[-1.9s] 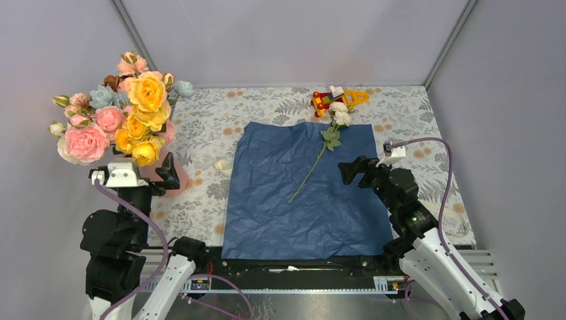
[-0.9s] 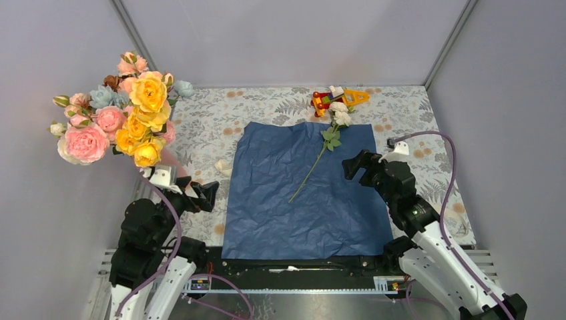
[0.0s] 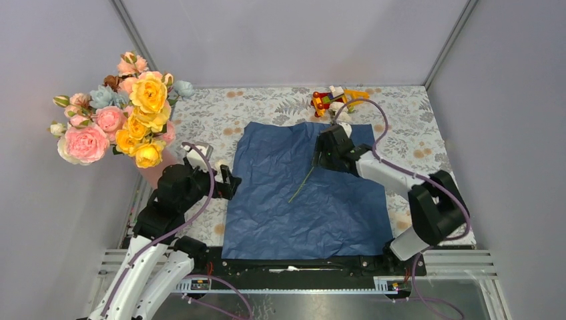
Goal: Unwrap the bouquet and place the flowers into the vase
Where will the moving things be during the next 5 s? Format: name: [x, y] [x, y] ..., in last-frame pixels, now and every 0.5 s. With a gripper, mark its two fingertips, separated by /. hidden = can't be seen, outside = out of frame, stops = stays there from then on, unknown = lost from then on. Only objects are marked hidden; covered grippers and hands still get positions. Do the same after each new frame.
white rose stem: [325, 145] [325, 145] [328, 146] [332, 148] [336, 142] [330, 128] [300, 131] [286, 138] [267, 116] [252, 102] [242, 97]
robot's left gripper: [217, 172]/[241, 178] [216, 170]/[240, 177] [214, 170]/[238, 176] [215, 171]/[239, 177] [237, 178]/[257, 188] [279, 162]/[294, 174] [298, 140]/[304, 153] [298, 143]/[299, 146] [291, 138]/[291, 139] [244, 138]/[245, 139] [229, 121]/[229, 122]
robot's right gripper: [313, 162]/[329, 165] [312, 156]/[325, 159] [313, 159]/[318, 160] [322, 163]/[322, 163] [337, 159]/[337, 159] [330, 153]/[330, 153] [306, 174]/[306, 174] [298, 183]/[298, 183] [299, 182]/[301, 174] [305, 174]/[315, 161] [303, 176]/[314, 164]

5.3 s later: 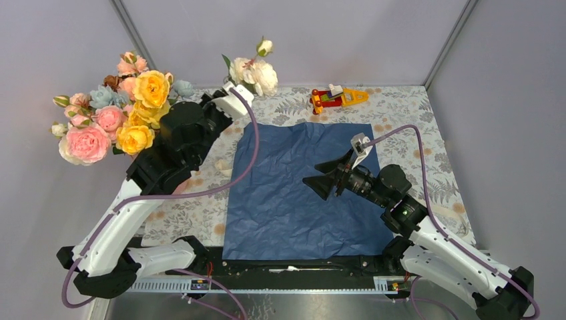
white rose stem: [237, 95] [222, 81] [218, 78] [203, 82] [196, 85] [187, 84] [180, 83] [184, 89] [191, 95] [189, 94] [179, 89]
robot's left gripper: [218, 98]/[219, 99] [202, 78]/[203, 78] [196, 77]/[197, 77] [185, 85]/[186, 86] [185, 96]/[186, 96] [171, 93]/[172, 93] [171, 95]/[172, 95] [170, 97]/[174, 98] [167, 95]/[184, 100] [176, 97]/[180, 98] [167, 97]/[169, 98]

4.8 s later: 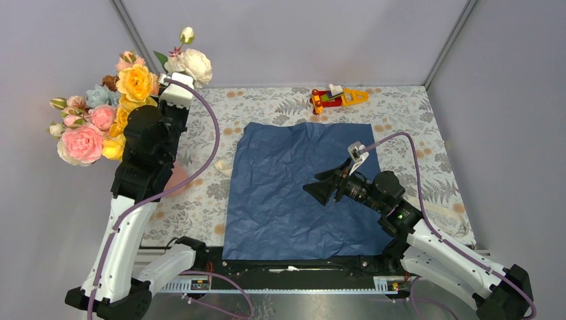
white rose stem: [183, 90] [174, 88] [172, 92] [177, 99] [183, 107] [188, 115] [191, 113] stops
robot's left gripper: [173, 97]/[174, 98] [162, 96]/[164, 96] [159, 100]/[160, 100] [158, 102]/[160, 102] [156, 104]/[170, 106] [161, 110]/[184, 115] [168, 112]/[195, 120] [188, 118]/[213, 130] [214, 123]/[236, 138] [239, 132]/[258, 149] [266, 153]/[283, 170]
robot's right gripper: [303, 186]/[314, 175] [303, 186]/[314, 176] [304, 186]/[315, 176] [304, 186]/[315, 176] [304, 186]/[315, 176] [305, 187]/[315, 177] [305, 187]/[316, 177] [305, 187]/[316, 177] [306, 188]/[317, 177] [314, 182]/[330, 174] [338, 174]/[358, 174]

